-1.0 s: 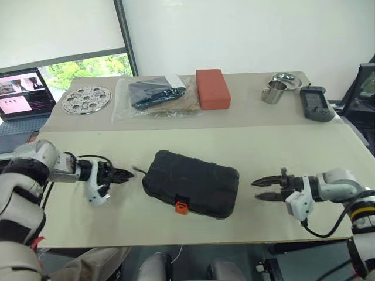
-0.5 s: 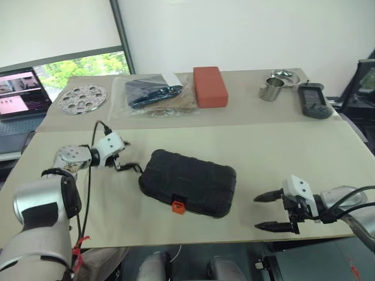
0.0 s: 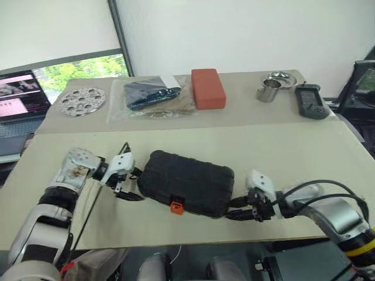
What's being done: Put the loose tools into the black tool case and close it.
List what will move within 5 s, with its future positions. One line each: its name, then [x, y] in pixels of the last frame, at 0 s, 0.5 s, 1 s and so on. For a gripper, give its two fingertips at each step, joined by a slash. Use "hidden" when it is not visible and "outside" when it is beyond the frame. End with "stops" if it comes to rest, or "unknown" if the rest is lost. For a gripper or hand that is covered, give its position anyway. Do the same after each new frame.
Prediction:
black tool case with orange latch: [186, 183] [185, 148] [190, 152] stops
left gripper: [145, 174]/[144, 199] [171, 177]/[170, 198] [158, 176]/[152, 201] [184, 141]/[188, 164] [188, 134]/[194, 156] stops
right gripper: [226, 204]/[224, 215] [226, 151]/[227, 153] [255, 144]/[256, 146] [226, 165]/[225, 167] [216, 167]/[212, 171] [209, 169]/[206, 172] [202, 170]/[200, 173] [201, 169]/[199, 172] [201, 168]/[199, 170] [203, 170]/[202, 173] [207, 174]/[205, 176]

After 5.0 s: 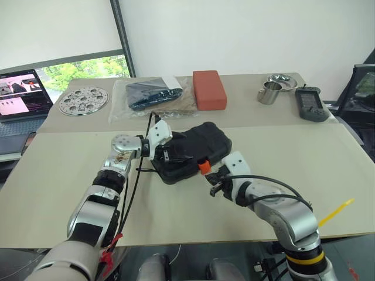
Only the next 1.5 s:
right gripper: [207, 174]/[205, 176] [207, 170]/[205, 172] [206, 166]/[205, 168] [205, 161]/[204, 163]

